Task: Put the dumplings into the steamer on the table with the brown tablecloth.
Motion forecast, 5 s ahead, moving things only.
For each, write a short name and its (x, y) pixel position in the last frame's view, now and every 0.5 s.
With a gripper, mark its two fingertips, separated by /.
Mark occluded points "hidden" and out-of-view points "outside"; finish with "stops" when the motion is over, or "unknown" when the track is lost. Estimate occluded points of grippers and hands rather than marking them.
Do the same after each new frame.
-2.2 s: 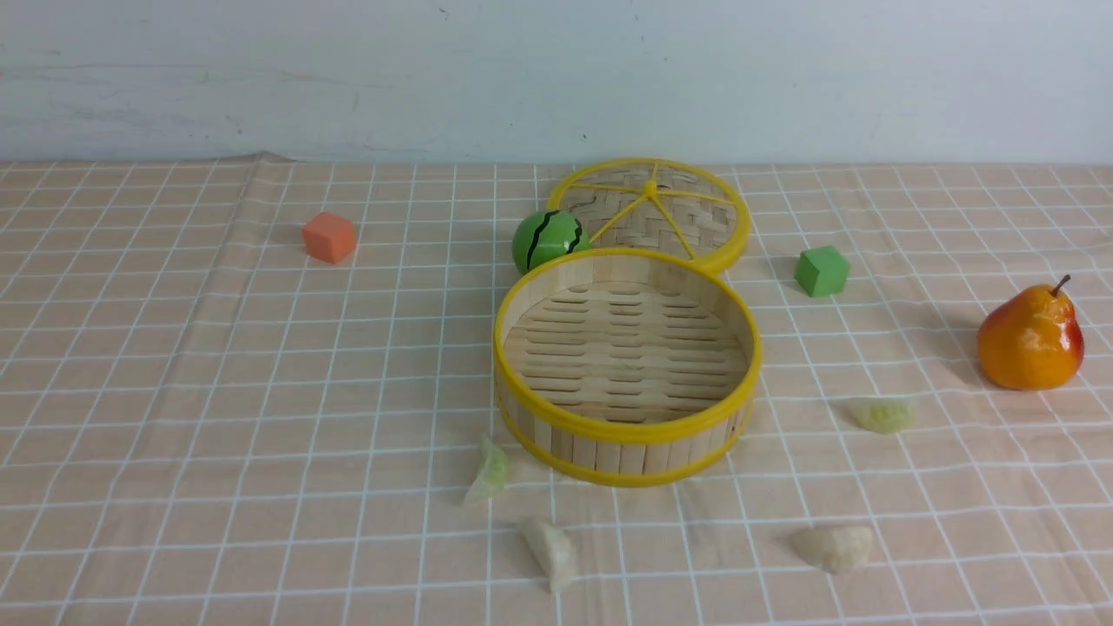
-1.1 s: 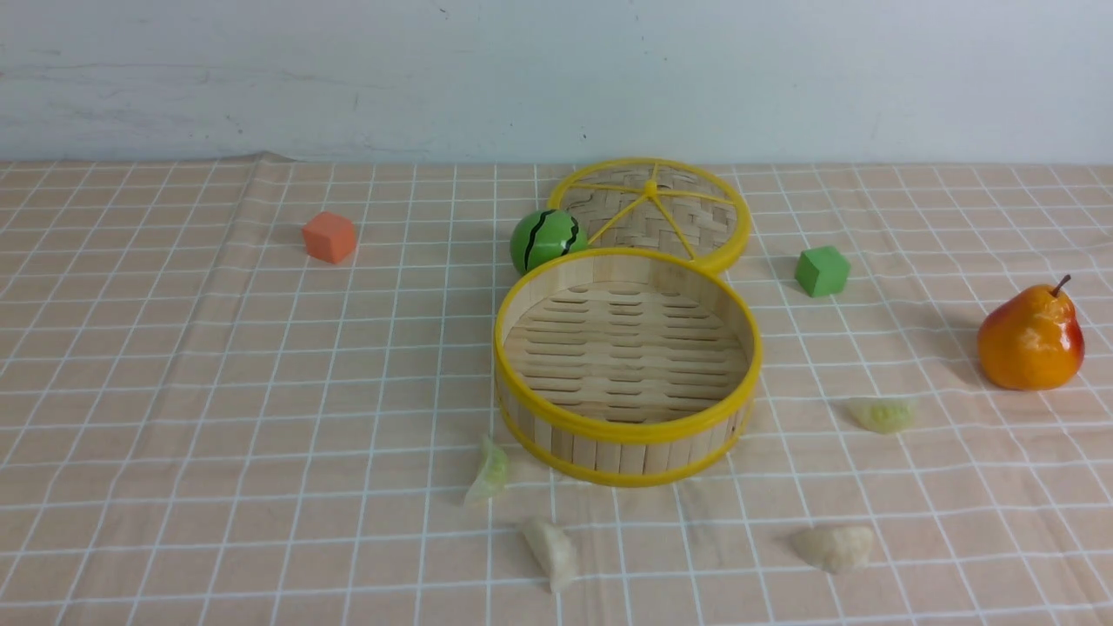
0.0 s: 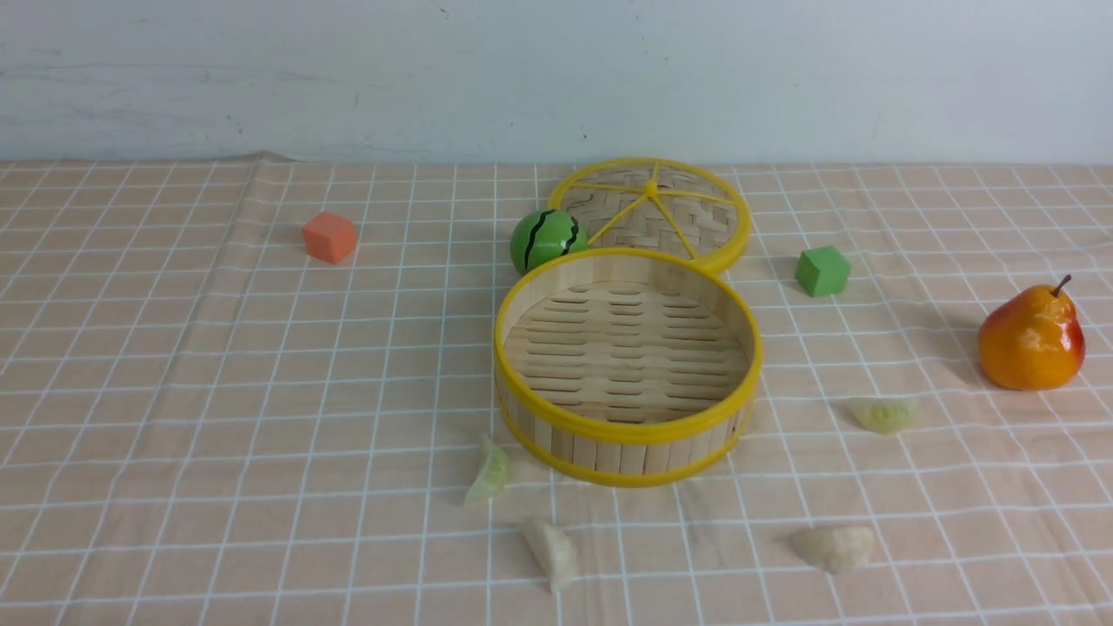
pale green dumpling: (487, 471) (487, 471) (487, 471) (487, 471) (487, 471) hidden hidden hidden hidden hidden (687, 311)
robot's left gripper: outside outside/(81, 617) outside (131, 478)/(131, 478) (381, 478)/(424, 490) (465, 493)/(524, 506) (467, 448)/(491, 454) (635, 338)/(659, 344) (652, 327)/(674, 330) (608, 252)/(691, 260) (463, 203)/(553, 222)
robot's right gripper: outside outside outside (1026, 604)/(1027, 604) outside outside outside outside outside outside outside/(1096, 619)

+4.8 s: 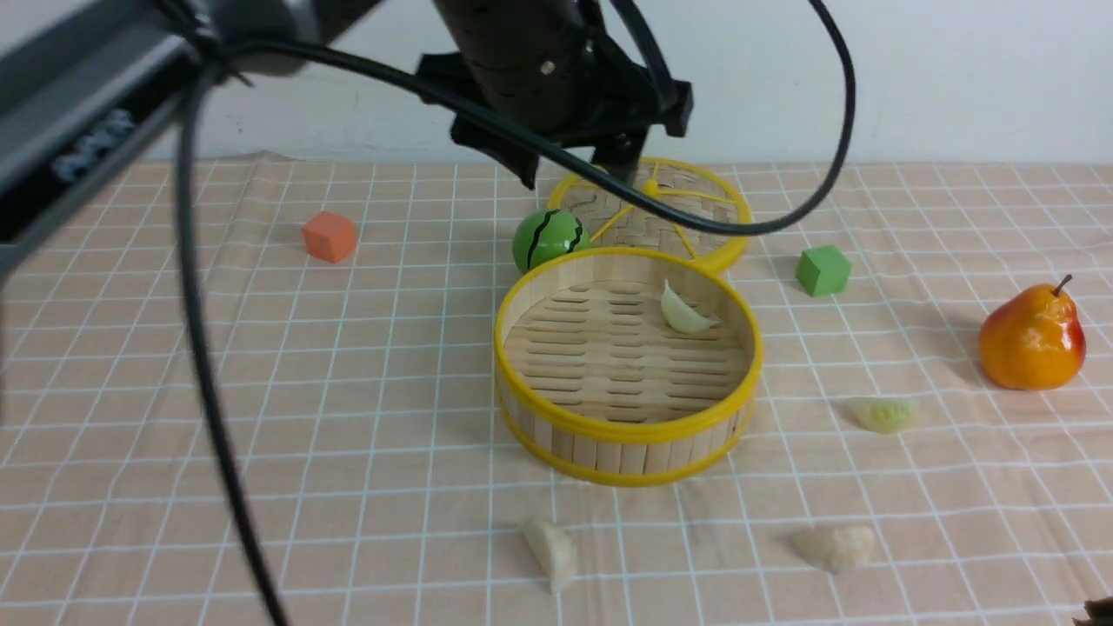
white dumpling: (551, 551) (551, 551) (551, 551) (556, 493) (566, 347) (563, 329) (558, 339) stops
white dumpling: (833, 548) (833, 548) (833, 548) (833, 548) (833, 548) (833, 548) (833, 548) (833, 548) (833, 548) hidden (854, 510)
robot's left gripper: (540, 165)/(627, 177) (405, 447)/(495, 454) (511, 564)/(581, 563) (541, 554)/(576, 554) (564, 348)/(602, 352) (560, 325)/(590, 325) (531, 316)/(590, 320) (457, 66)/(484, 66) (399, 173)/(399, 173) (159, 477)/(159, 477) (23, 499)/(23, 499)
robot's right gripper: outside outside/(1094, 620) outside outside outside outside outside (938, 530)/(945, 527) (841, 566)/(859, 491) (834, 573)/(833, 545) (745, 353)/(745, 353)

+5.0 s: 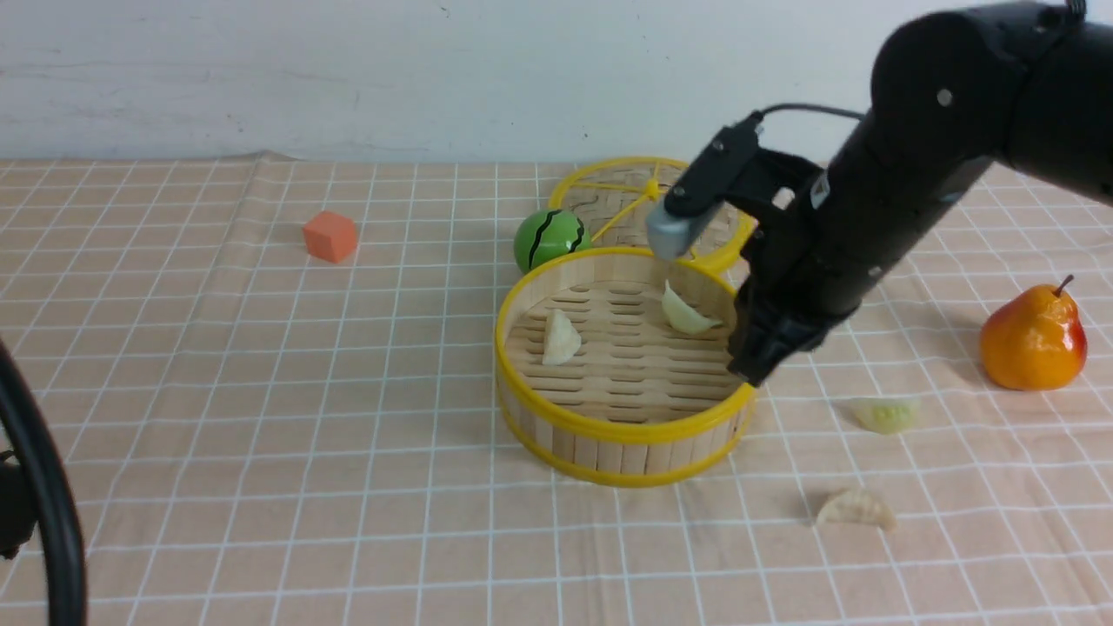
white dumpling: (854, 510) (854, 510) hidden hidden (693, 348) (598, 377) stops
pale green dumpling: (882, 416) hidden hidden hidden (882, 416) (882, 416) (882, 416) (882, 416) hidden (876, 372) (694, 368)
robot's left gripper: (23, 499)/(23, 499) (16, 487)/(17, 487) (47, 462)/(47, 462) (56, 461)/(56, 461) (55, 449)/(56, 449) (36, 483)/(36, 483) (47, 462)/(47, 462) (71, 427)/(72, 428) (184, 458)/(186, 458) (198, 460)/(202, 461) (202, 454)/(205, 456)
robot's right gripper: (745, 353)/(745, 353) (854, 468)/(855, 466) (832, 524)/(867, 468) (844, 518)/(856, 497) (664, 335)/(684, 319) (590, 392)/(623, 370) (727, 261)/(784, 225) (869, 412)/(913, 375) (881, 430)/(903, 399) (854, 383)/(869, 368) (652, 359)/(671, 346)

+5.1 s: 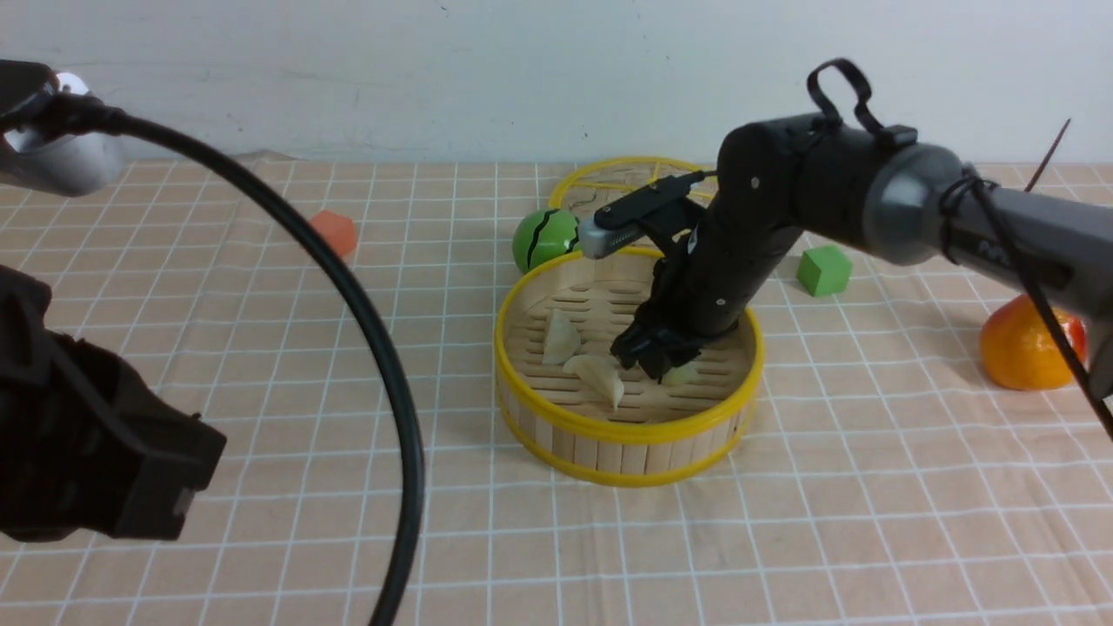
robot's left gripper: (200, 457)/(204, 458) (122, 624)/outside outside outside outside outside outside outside outside outside (64, 593)/(64, 593)
robot's right gripper: (649, 368)/(668, 356) (638, 346)/(680, 322) (765, 60)/(765, 59) (981, 193)/(983, 192) outside outside outside outside outside stops

